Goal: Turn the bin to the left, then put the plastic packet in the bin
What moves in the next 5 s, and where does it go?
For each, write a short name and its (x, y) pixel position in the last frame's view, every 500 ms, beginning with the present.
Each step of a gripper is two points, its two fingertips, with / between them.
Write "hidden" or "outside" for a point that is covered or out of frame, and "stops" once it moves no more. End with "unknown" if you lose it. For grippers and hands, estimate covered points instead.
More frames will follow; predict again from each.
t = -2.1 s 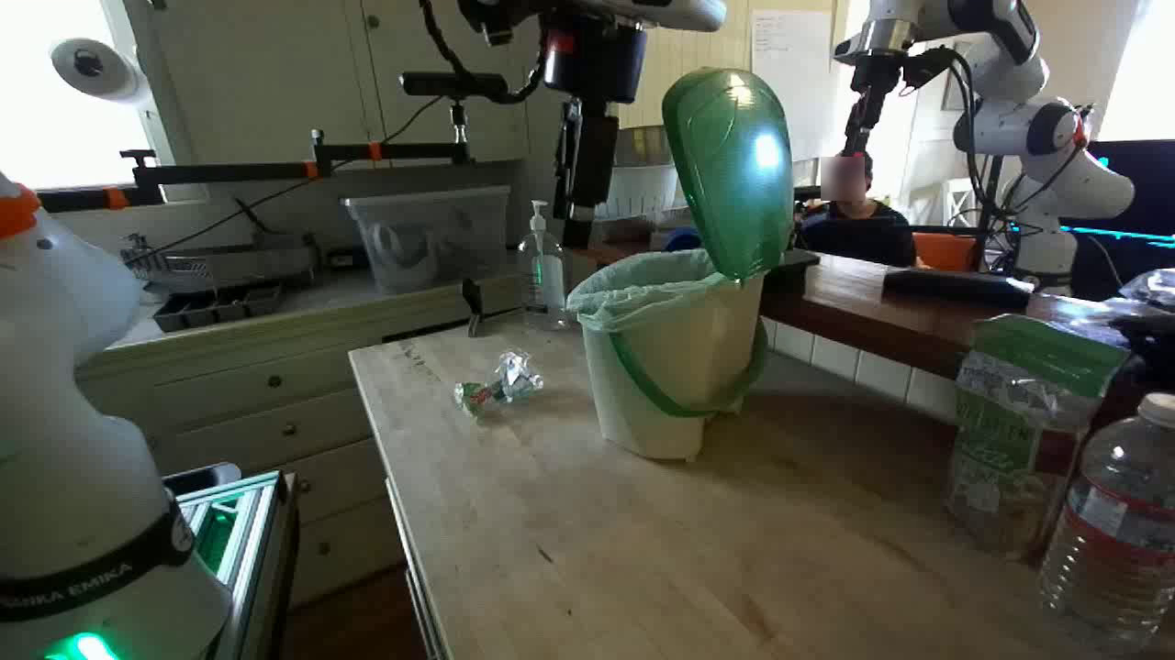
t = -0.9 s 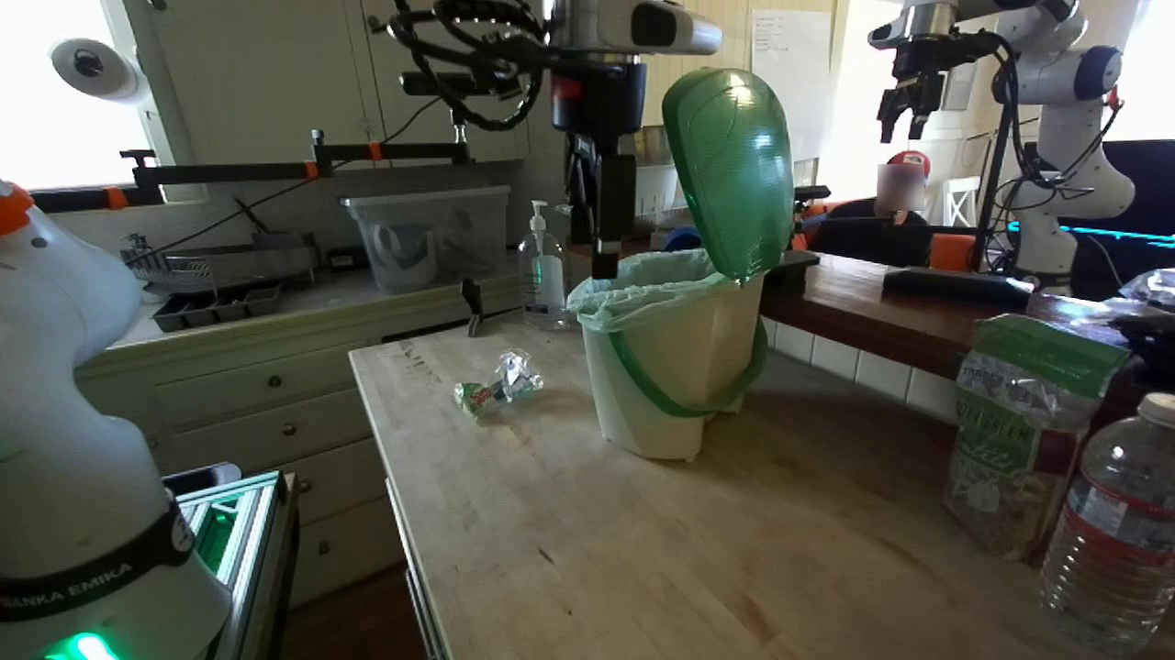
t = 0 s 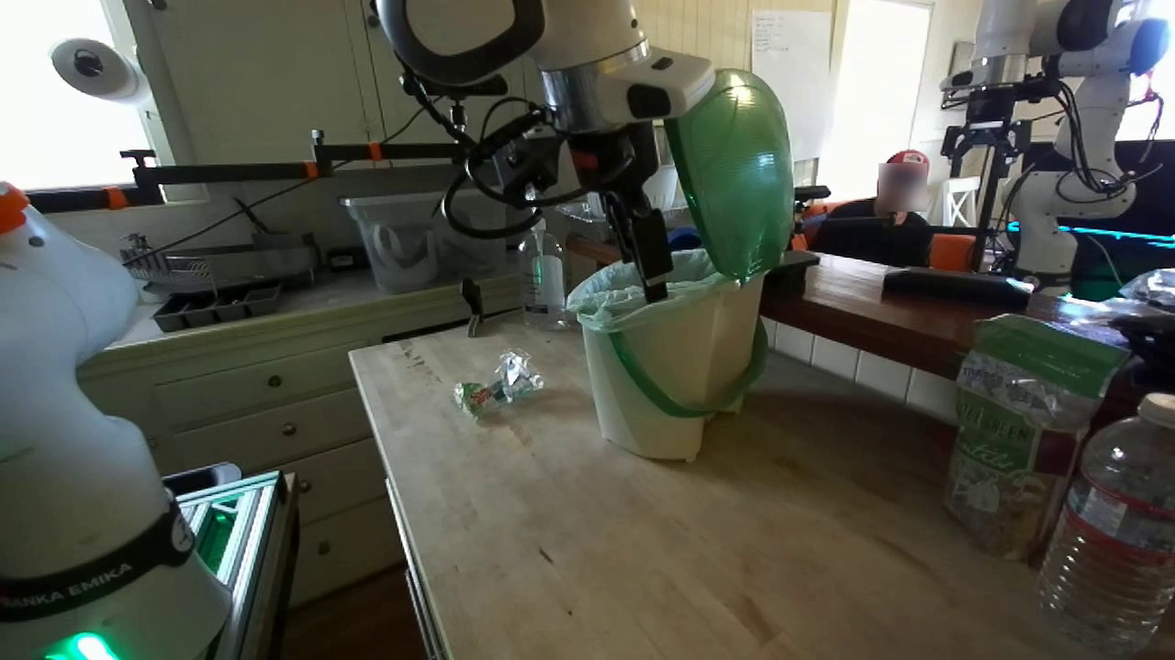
white compost bin with green lid: (688, 280) (689, 281) (692, 288) (681, 297) (670, 306) (664, 311) (669, 311) (672, 312) (674, 307) (678, 299) (678, 297)
gripper: (656, 299)/(631, 263) (654, 313)/(641, 292) (658, 333)/(649, 319) (656, 331)/(650, 328) (687, 328)/(680, 326) (723, 318)/(713, 317) (748, 319)/(732, 320) (783, 348)/(713, 351) (769, 317)/(681, 320) (739, 265)/(663, 263) (726, 226)/(673, 220)

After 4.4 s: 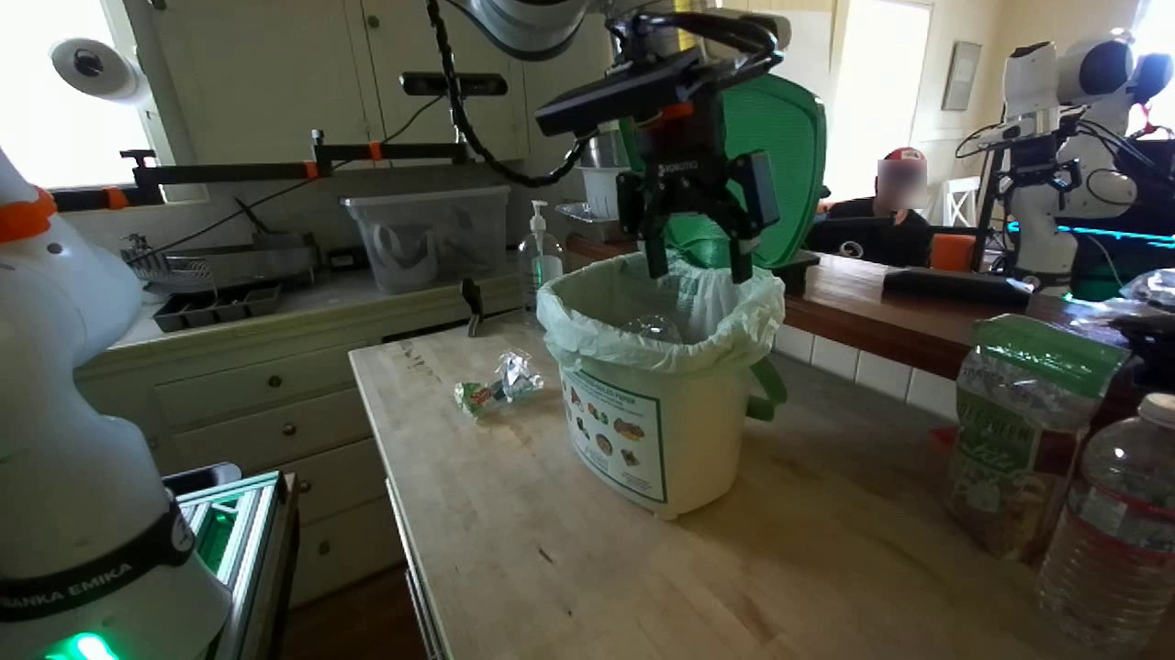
gripper: (741, 279)/(663, 276) (729, 230)/(670, 225) (726, 224)/(697, 205) (757, 222)/(758, 184) (825, 197)/(852, 145) (895, 251)/(914, 200) (952, 237)/(958, 184) (1031, 279)/(1004, 225) (1075, 313)/(1016, 261) (1102, 328)/(1031, 275) (1117, 338)/(1040, 283)

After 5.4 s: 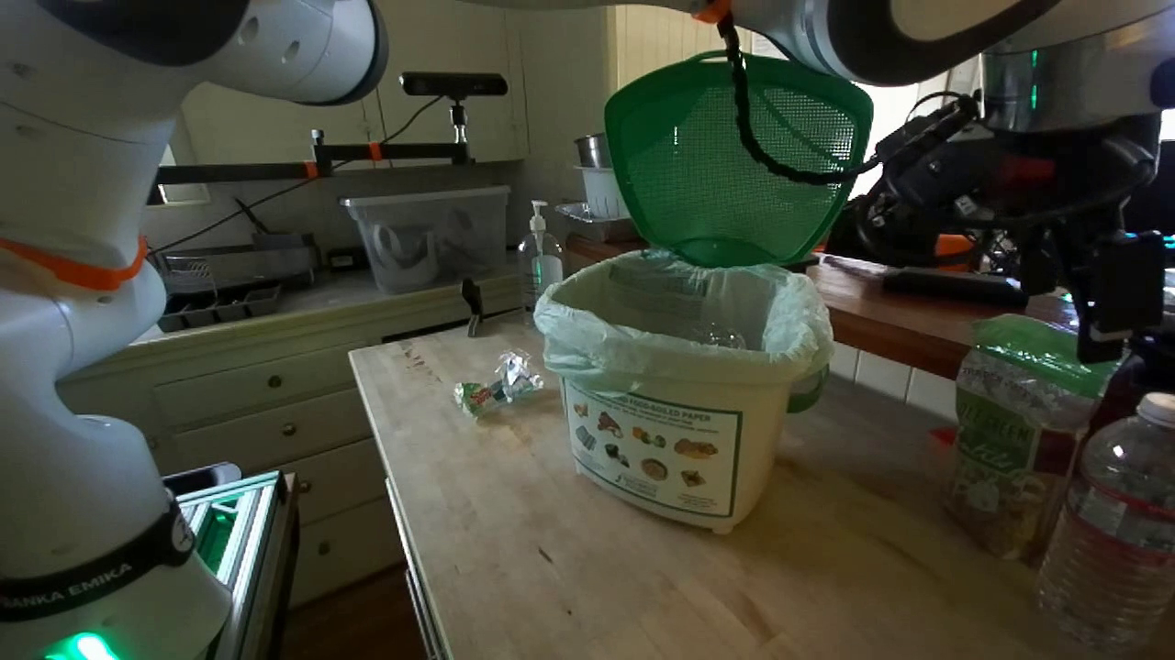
green plastic lentil packet: (1021, 434) (1021, 434) (1022, 435) (1026, 437) (1026, 439) (1027, 440) (1028, 442) (1014, 435) (988, 442) (946, 458) (917, 475)
gripper: (1101, 360)/(1040, 299) (1084, 382)/(1034, 318) (1089, 381)/(1043, 316) (1073, 380)/(1053, 349) (1078, 380)/(1045, 333) (1087, 380)/(1042, 314) (1064, 388)/(1042, 353) (1032, 391)/(1031, 389) (1006, 397)/(1004, 395) (968, 401)/(966, 399) (934, 416)/(933, 414)

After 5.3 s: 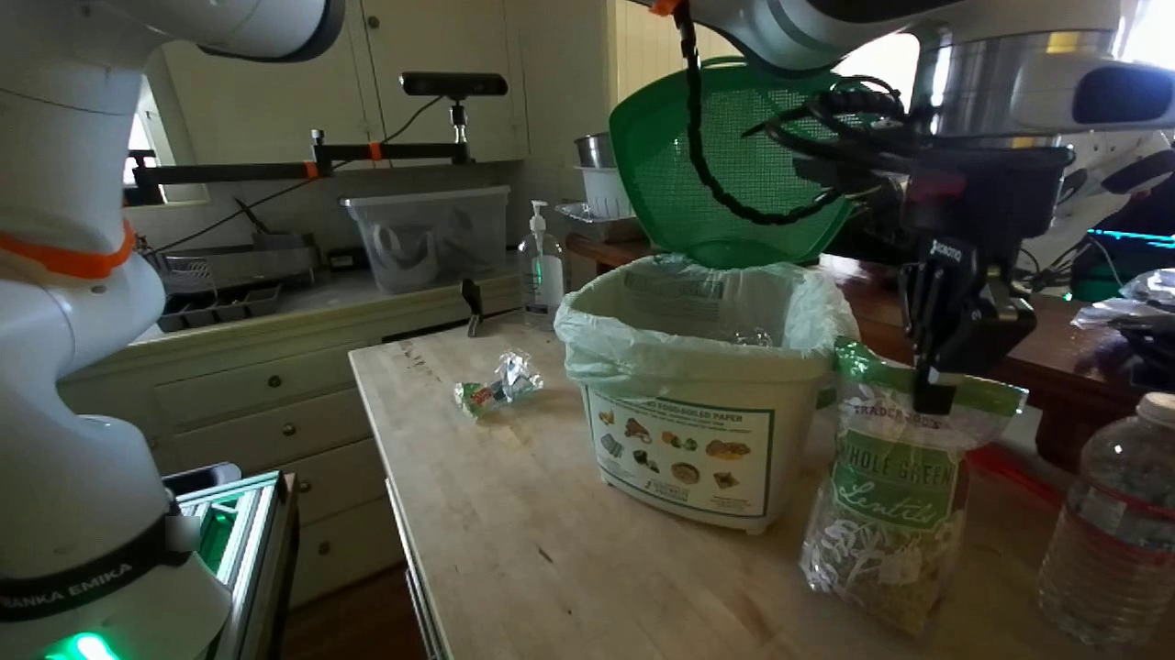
green plastic lentil packet: (901, 484) (905, 428) (909, 372) (899, 247) (844, 180) (773, 180) (737, 237) (710, 307) (722, 339) (737, 368) (738, 370)
gripper: (932, 414)/(931, 412) (940, 372)/(938, 370) (937, 271)/(935, 270) (917, 131)/(914, 132) (855, 73)/(853, 74) (779, 88)/(778, 88) (721, 129)/(720, 129) (714, 160)/(708, 156) (719, 135)/(699, 124) (718, 132)/(692, 118) (723, 161)/(686, 146)

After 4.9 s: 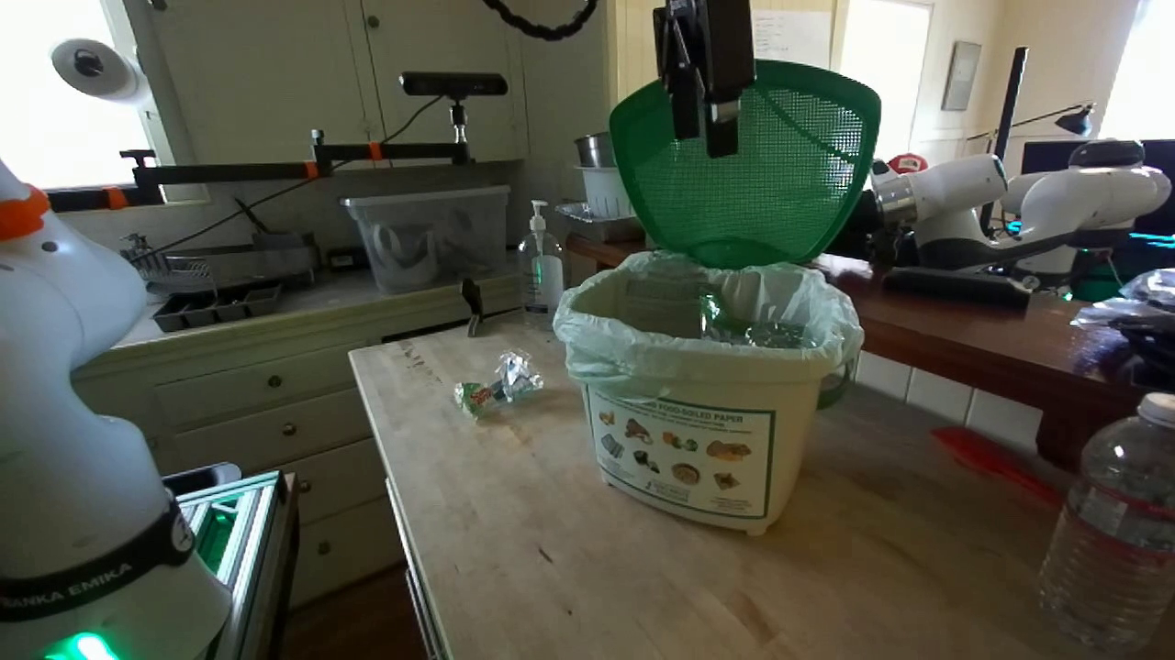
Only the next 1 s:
gripper: (724, 156)/(689, 141) (716, 193)/(664, 180) (690, 227)/(630, 211)

